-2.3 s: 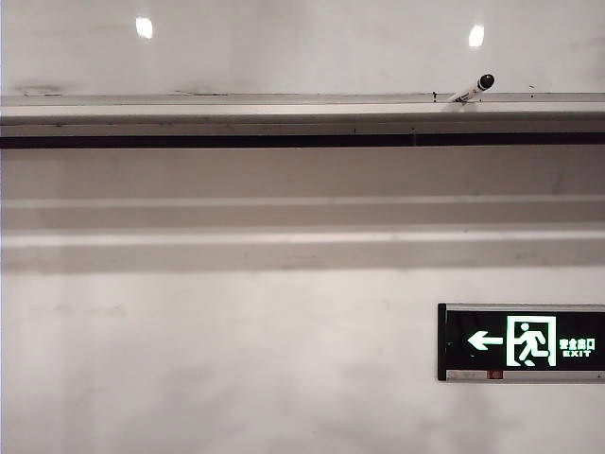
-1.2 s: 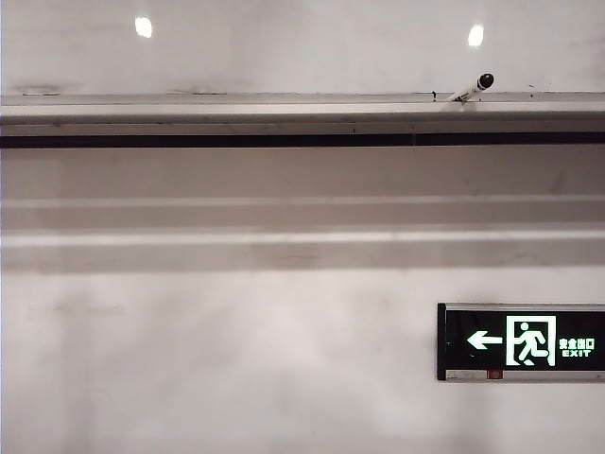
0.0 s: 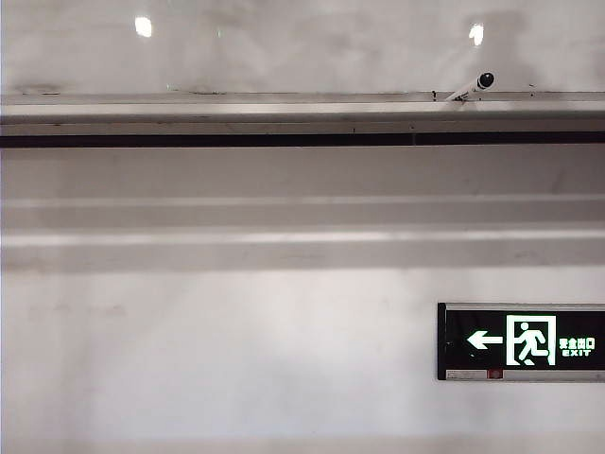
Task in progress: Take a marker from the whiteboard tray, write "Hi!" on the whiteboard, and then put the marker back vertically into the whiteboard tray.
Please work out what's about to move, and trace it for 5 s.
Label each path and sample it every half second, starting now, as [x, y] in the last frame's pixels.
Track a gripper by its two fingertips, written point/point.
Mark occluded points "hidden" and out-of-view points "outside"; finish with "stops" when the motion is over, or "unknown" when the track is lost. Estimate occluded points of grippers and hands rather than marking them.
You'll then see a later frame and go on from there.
robot's right gripper: outside outside [505, 29]/[505, 29] [469, 24]/[535, 42] [441, 47]/[501, 62] [441, 79]/[495, 83] [443, 92]/[485, 94] [456, 98]/[474, 99] [464, 99]/[474, 99] [459, 98]/[481, 99] [455, 83]/[484, 84]

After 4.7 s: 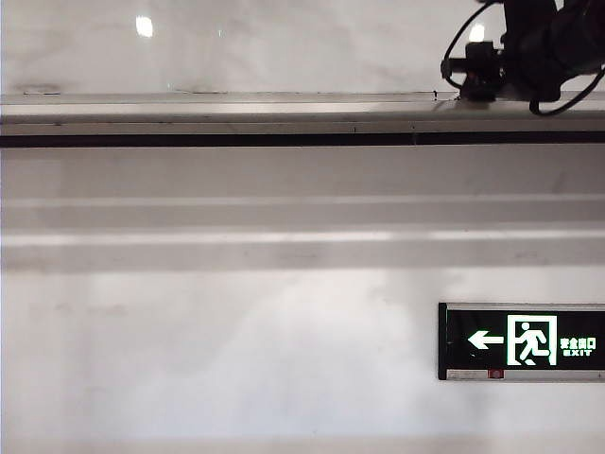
white marker with black ends: hidden [469, 91] hidden hidden [469, 48] hidden hidden hidden hidden hidden hidden
robot's right gripper: [458, 93]/[482, 94] [459, 85]/[479, 85] [457, 93]/[476, 94] [462, 96]/[470, 96] [474, 45]/[482, 46] outside outside outside outside outside outside

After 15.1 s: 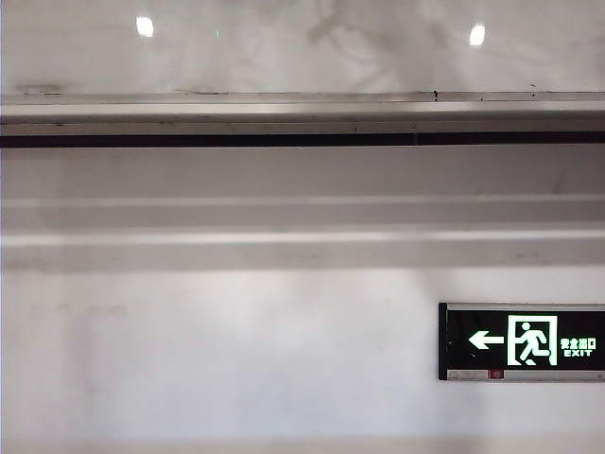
white marker with black ends: hidden hidden hidden hidden hidden hidden [432, 4] [470, 35] [458, 76] [472, 86] [462, 91]
robot's right gripper: outside outside outside outside outside outside outside [480, 9]/[489, 10] [454, 74]/[462, 74] [459, 93]/[467, 93] [448, 98]/[456, 99]

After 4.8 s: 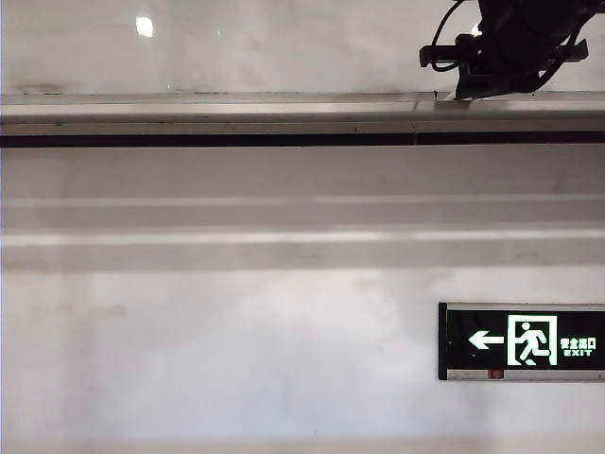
robot's right gripper: [454, 98]/[462, 98] [441, 99]/[455, 99] [433, 97]/[461, 98] [438, 68]/[467, 70] outside outside outside outside stops

